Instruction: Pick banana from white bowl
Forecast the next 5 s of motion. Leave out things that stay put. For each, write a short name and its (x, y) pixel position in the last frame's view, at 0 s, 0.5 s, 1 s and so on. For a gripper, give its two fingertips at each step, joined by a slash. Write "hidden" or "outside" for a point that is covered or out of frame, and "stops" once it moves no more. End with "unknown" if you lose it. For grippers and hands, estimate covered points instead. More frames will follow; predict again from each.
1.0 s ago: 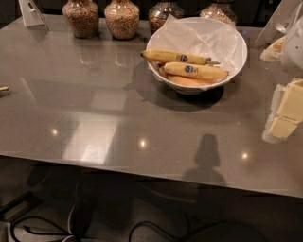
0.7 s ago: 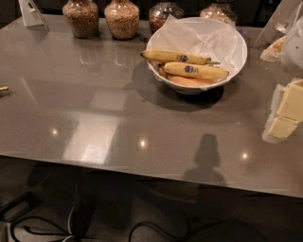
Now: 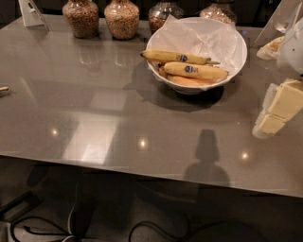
robot gripper: (258, 134)/(258, 55) (234, 117)/(245, 43) (219, 103)/(236, 33) (209, 91)/(229, 23) (204, 87)/(226, 19) (204, 78)/(223, 29) (204, 75)/(219, 37) (203, 78)/(216, 46) (202, 81)/(214, 52) (200, 81)/(210, 58) (199, 80)/(205, 63)

